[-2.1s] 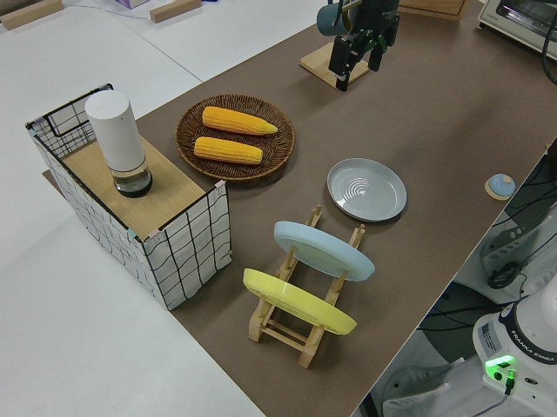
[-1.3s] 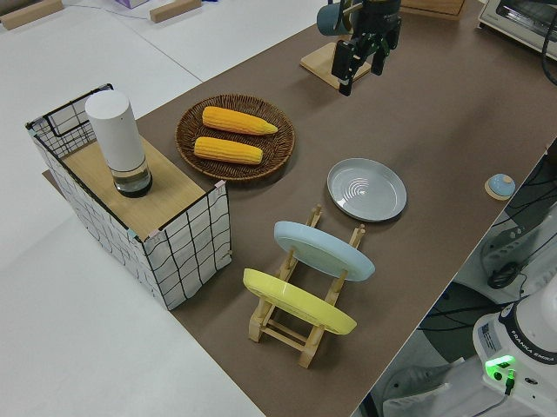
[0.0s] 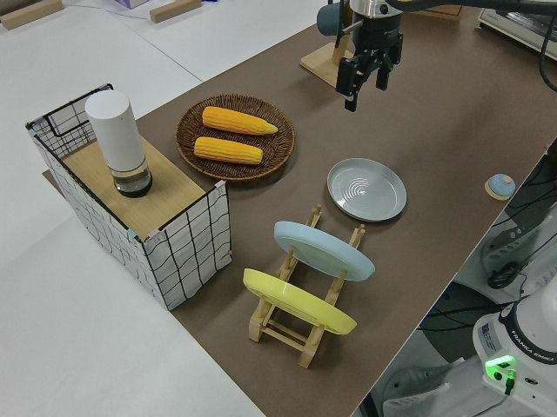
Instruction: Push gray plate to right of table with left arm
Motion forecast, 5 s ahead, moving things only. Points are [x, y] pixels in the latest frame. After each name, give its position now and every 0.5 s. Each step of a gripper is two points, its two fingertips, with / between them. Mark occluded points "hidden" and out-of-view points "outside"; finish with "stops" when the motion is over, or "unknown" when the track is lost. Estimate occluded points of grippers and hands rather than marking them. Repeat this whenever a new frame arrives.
gray plate: [366, 189] [366, 189] [366, 189] [366, 189] [366, 189] [366, 189] [367, 189] [369, 189] [371, 189] [379, 180] [391, 166]
robot's left gripper: [378, 91]/[350, 110] [374, 115]/[347, 134] [373, 143]/[347, 162] [365, 165]/[339, 184] [362, 182]/[334, 202] [364, 194]/[337, 213] [364, 196]/[338, 215] [358, 204]/[340, 217] [348, 208]/[346, 210] [350, 206]/[348, 207] [369, 187]/[367, 188]

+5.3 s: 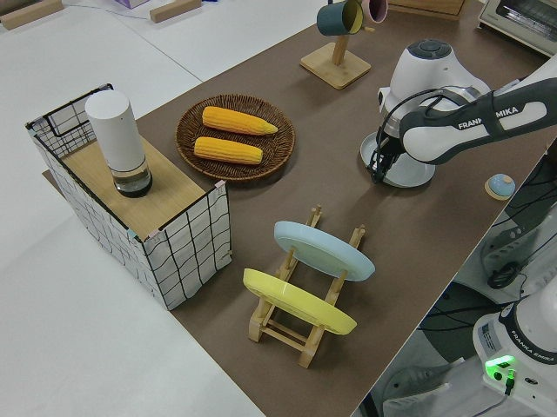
gray plate: [398, 159] [418, 140] [439, 121] [457, 105] [465, 96] [474, 88] [480, 82] [480, 80] stops
robot's left gripper: [377, 179]/[376, 180] [401, 163]/[400, 164] [427, 141]/[427, 142] [448, 124]/[447, 125] [459, 111]/[458, 112] [466, 104]/[465, 105] [469, 97]/[469, 98] [470, 94]/[469, 95] [461, 84]/[457, 93] [452, 62]/[445, 80] [417, 42]/[408, 60]

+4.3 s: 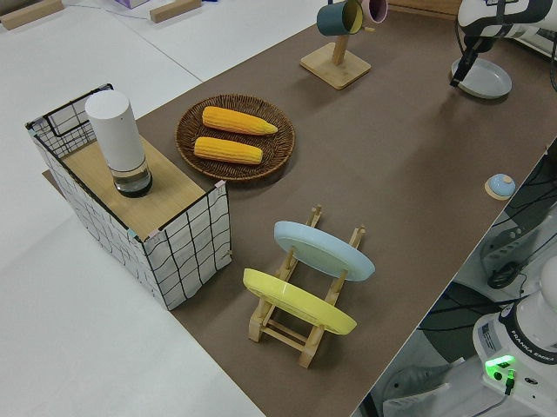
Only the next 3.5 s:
robot's left gripper: [458, 69]/[451, 85] [432, 56]/[424, 74] [404, 33]/[393, 51] [394, 35]/[376, 54] [377, 53]/[353, 74] [384, 70]/[359, 92] [384, 82]/[359, 104] [384, 85]/[359, 107]

